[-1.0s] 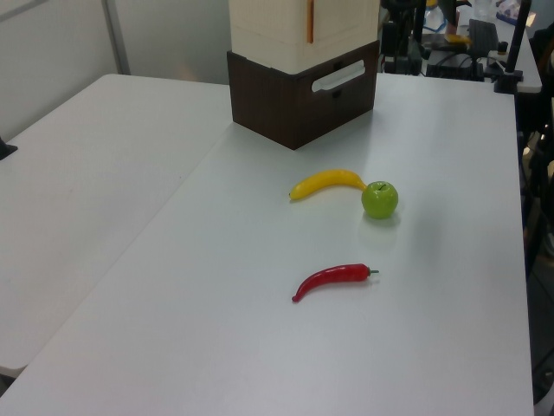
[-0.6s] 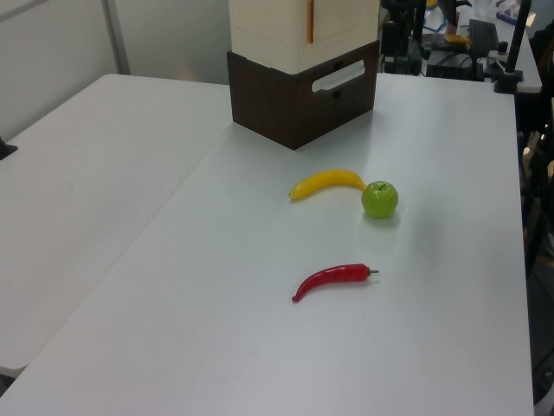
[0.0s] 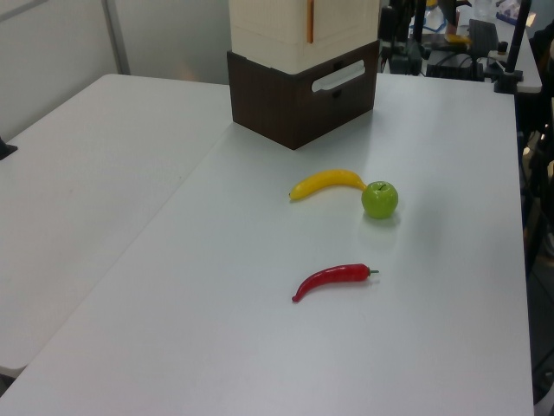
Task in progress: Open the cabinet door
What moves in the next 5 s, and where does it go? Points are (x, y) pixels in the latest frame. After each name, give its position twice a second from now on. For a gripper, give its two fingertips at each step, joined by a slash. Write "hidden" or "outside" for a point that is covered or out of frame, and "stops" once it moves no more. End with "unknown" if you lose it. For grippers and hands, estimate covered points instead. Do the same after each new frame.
gripper: (402, 45)/(389, 60) (377, 30)/(354, 43) (355, 16)/(331, 24) (333, 19)/(310, 26) (325, 23)/(308, 31) (320, 28)/(311, 33) (315, 31)/(312, 33) (315, 31)/(312, 33) (323, 32)/(320, 34) (339, 33)/(327, 40) (359, 8)/(335, 19)

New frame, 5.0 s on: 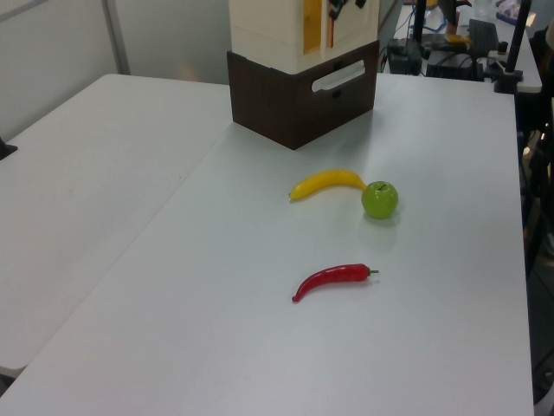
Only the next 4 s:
cream cabinet door with orange handle: (348, 22) (350, 23) (351, 23) (360, 23) (381, 23) (399, 22) (409, 21) (414, 20) (416, 20)
gripper: (359, 8)/(335, 19) outside outside outside/(319, 3) (374, 4)/(355, 20) (398, 15)/(385, 31) (391, 29)/(380, 42) (388, 67)/(377, 83) (411, 65)/(399, 82)

